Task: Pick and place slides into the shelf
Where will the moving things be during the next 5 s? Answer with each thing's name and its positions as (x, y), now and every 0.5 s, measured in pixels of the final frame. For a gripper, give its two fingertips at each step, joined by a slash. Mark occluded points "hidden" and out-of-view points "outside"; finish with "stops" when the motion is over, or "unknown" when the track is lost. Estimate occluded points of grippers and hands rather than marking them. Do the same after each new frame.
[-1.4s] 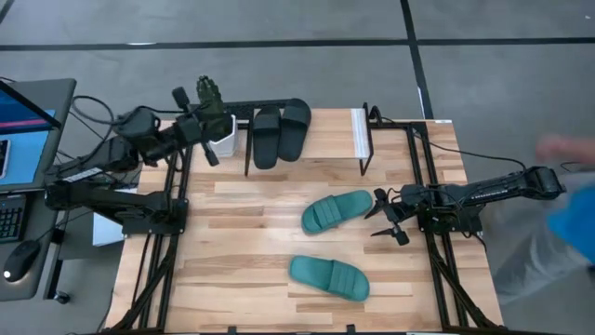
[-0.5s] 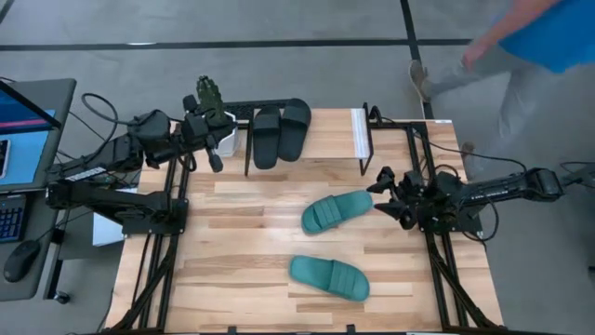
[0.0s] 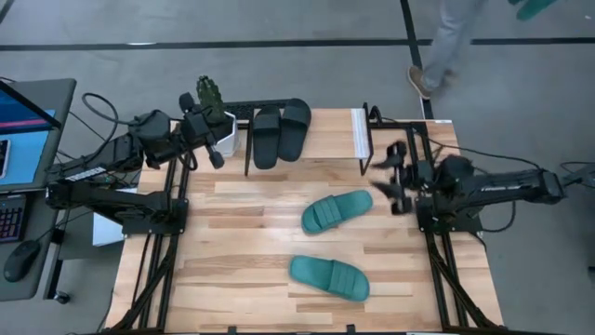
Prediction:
robot's left gripper: (235, 118)/(235, 118) (231, 113)/(231, 113) (231, 119)/(231, 119) (231, 120)/(231, 120) (231, 125)/(231, 125) (233, 130)/(233, 130) stops
robot's right gripper: (368, 179)/(367, 165) (342, 97)/(343, 97) (319, 83)/(319, 83) (320, 97)/(320, 97) (312, 107)/(312, 107) (310, 108)/(310, 108) (299, 108)/(299, 108) (292, 108)/(292, 108) (317, 94)/(317, 94) (319, 105)/(319, 105) (314, 109)/(314, 109)

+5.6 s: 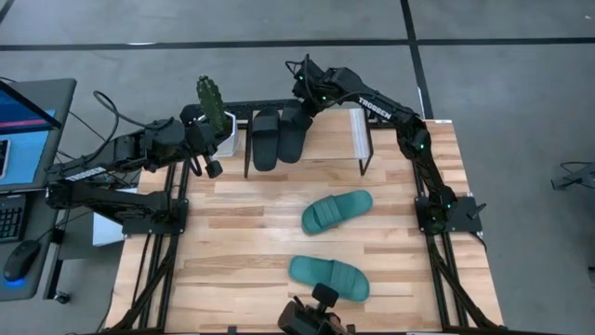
robot's left gripper: (231, 134)/(231, 134) (231, 134)/(231, 134) (229, 137)/(229, 137) (229, 137)/(229, 137) (229, 137)/(229, 137) (229, 137)/(229, 137) (229, 138)/(229, 138) (230, 136)/(230, 136) (187, 144)/(187, 144) (190, 153)/(190, 153) (195, 155)/(195, 155)
robot's right gripper: (304, 111)/(304, 111) (294, 110)/(294, 110) (316, 103)/(316, 103) (316, 108)/(316, 108) (313, 111)/(313, 111) (306, 111)/(306, 111) (304, 107)/(304, 107) (309, 76)/(309, 76) (296, 71)/(296, 71) (317, 97)/(317, 97) (335, 159)/(335, 159)

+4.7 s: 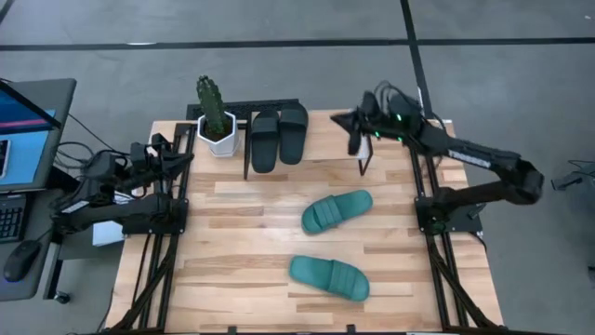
teal slide sandal: (330, 277) (330, 277) (330, 277) (330, 277) (330, 277) (329, 277) (324, 275) (318, 276) stops
robot's left gripper: (195, 155)/(195, 155) (198, 157)/(198, 157) (211, 157)/(211, 157) (209, 150)/(209, 150) (203, 142)/(203, 142) (198, 135)/(198, 135) (195, 129)/(195, 129) stops
robot's right gripper: (331, 118)/(331, 118) (338, 173)/(338, 173) (350, 227)/(350, 227) (368, 270)/(368, 270) (358, 301)/(358, 301) (352, 320)/(352, 320) (358, 288)/(358, 288) (349, 254)/(349, 254) (340, 241)/(340, 241) (338, 230)/(338, 230) (341, 224)/(341, 224)

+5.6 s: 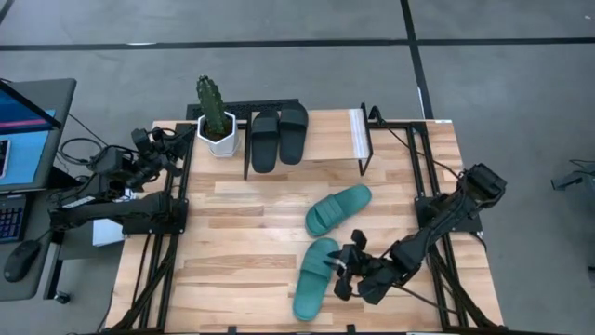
robot's left gripper: (195, 130)/(195, 130) (195, 129)/(195, 129) (198, 134)/(198, 134) (204, 165)/(204, 165) (209, 171)/(209, 171) stops
robot's right gripper: (323, 262)/(326, 256) (311, 289)/(312, 280) (287, 279)/(289, 271) (331, 267)/(336, 261) (336, 285)/(339, 278) (330, 275)/(332, 269) (332, 284)/(334, 278) (328, 283)/(330, 277) (326, 277)/(328, 271) (327, 271)/(330, 266) (325, 263)/(328, 258)

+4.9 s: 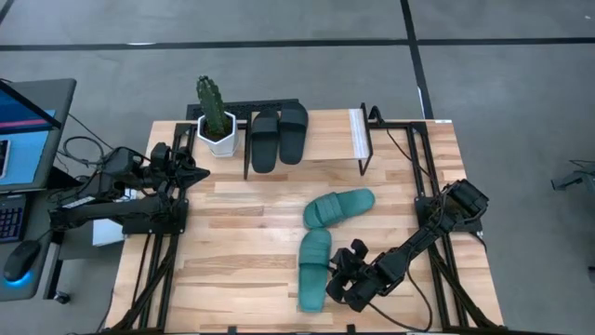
teal slide sandal: (314, 271) (313, 267) (322, 288) (321, 279) (309, 244) (310, 190) (321, 141) (340, 133) (356, 139) (343, 124) (328, 118)
robot's right gripper: (325, 264)/(328, 259) (324, 258)/(324, 258) (327, 274)/(327, 273) (322, 264)/(322, 264) (317, 239)/(317, 239) (320, 184)/(320, 184) (339, 129)/(339, 129) (358, 123)/(358, 123) (377, 133)/(377, 133) (354, 114)/(354, 114) (341, 109)/(341, 109)

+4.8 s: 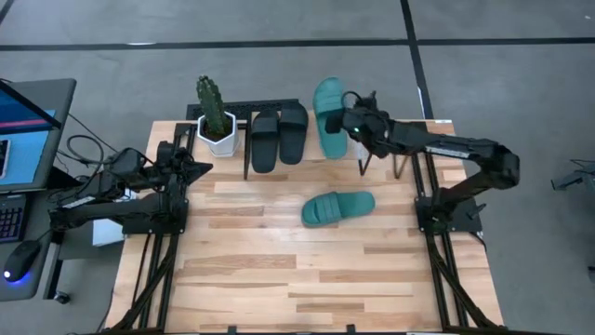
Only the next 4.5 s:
teal slide sandal: (330, 117) (326, 119) (323, 122) (322, 125) (322, 127) stops
robot's right gripper: (345, 109)/(345, 109) (337, 112)/(337, 112) (336, 114)/(336, 114) (336, 119)/(336, 119) (335, 122)/(335, 122) (331, 125)/(333, 125) (329, 125)/(333, 125) (327, 126)/(333, 126) stops

